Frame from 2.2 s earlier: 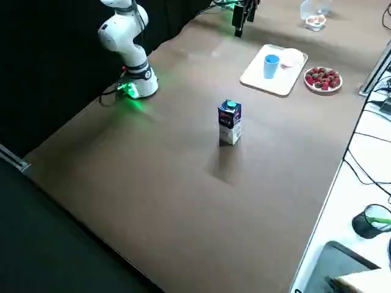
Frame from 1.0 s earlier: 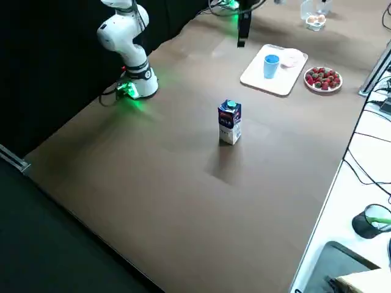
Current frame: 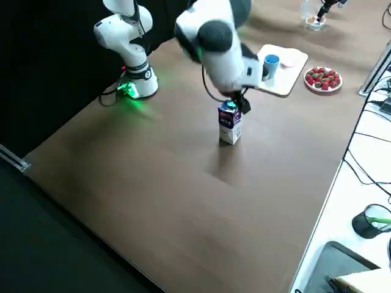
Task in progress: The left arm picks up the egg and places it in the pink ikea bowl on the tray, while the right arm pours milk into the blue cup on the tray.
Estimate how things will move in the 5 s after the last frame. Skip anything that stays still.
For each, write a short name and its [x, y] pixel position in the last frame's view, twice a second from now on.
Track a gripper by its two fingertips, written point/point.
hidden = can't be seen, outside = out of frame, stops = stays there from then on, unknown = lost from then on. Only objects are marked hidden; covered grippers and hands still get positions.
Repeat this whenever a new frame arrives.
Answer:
light brown egg: [320, 19] [320, 19] [320, 19] [319, 19] [316, 18] [313, 18] [307, 22] [296, 36] [286, 49] [286, 54] [286, 57]
left gripper: [246, 112]/[233, 101] [244, 123]/[228, 111] [242, 133]/[224, 121] [240, 141]/[221, 128] [239, 138]/[220, 127] [238, 136]/[220, 125] [238, 134]/[220, 124] stops
right gripper: [318, 21]/[321, 18] [318, 22]/[321, 18] [318, 22]/[321, 18] [318, 22]/[321, 17] [315, 20]/[318, 16] [311, 19]/[314, 15] [306, 22]/[309, 18] [296, 37]/[298, 33] [287, 50]/[289, 45] [290, 49]/[292, 43] outside

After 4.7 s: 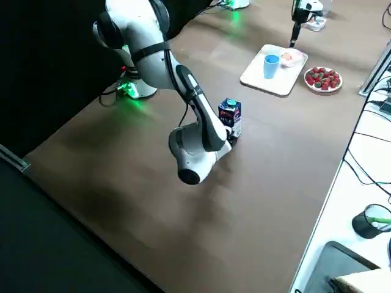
blue and white milk carton: [230, 121] [230, 121] [230, 121] [229, 120] [233, 116] [239, 110] [244, 94] [251, 75] [258, 60] [259, 53] [259, 49]
left gripper: [237, 132]/[221, 124] [237, 132]/[221, 124] [237, 132]/[221, 124] [238, 131]/[221, 122] [241, 126]/[225, 118] [246, 120]/[230, 112] [251, 103]/[236, 94] [257, 81]/[243, 73] [263, 66]/[252, 56] [263, 57]/[253, 48] [260, 53]/[252, 43]

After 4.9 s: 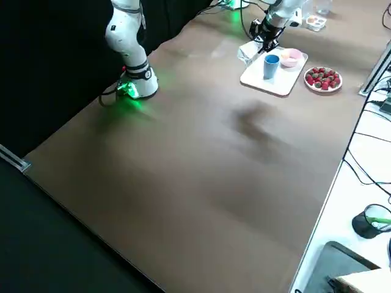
blue and white milk carton: [258, 49] [260, 51] [261, 54] [261, 58] [261, 62] [252, 70] [243, 79] [236, 91] [228, 101] [223, 109] [223, 113]
left gripper: [260, 53]/[252, 43] [261, 55]/[253, 45] [261, 58]/[254, 47] [262, 62]/[254, 51] [263, 65]/[255, 54] [257, 76]/[245, 67] [250, 87]/[235, 79] [244, 98]/[227, 90] [236, 112]/[219, 104] [231, 124]/[214, 115] [230, 127]/[213, 119]

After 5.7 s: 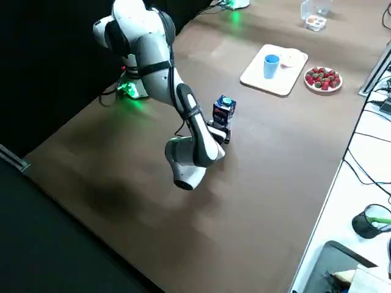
left gripper: [229, 132]/[212, 124] [230, 132]/[210, 123] [231, 132]/[209, 122] [231, 132]/[208, 121] [229, 134]/[208, 123] [229, 138]/[208, 126] [230, 141]/[208, 128] [243, 134]/[222, 122] [263, 120]/[245, 108] [266, 111]/[255, 100] [258, 99]/[257, 87]

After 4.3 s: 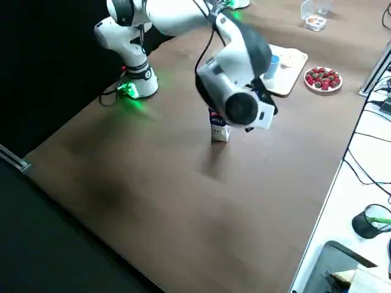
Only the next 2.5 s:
left gripper: [274, 113]/[257, 101] [257, 109]/[253, 98] [261, 85]/[262, 73] [263, 65]/[269, 53] [260, 57]/[269, 43] [257, 48]/[269, 33]

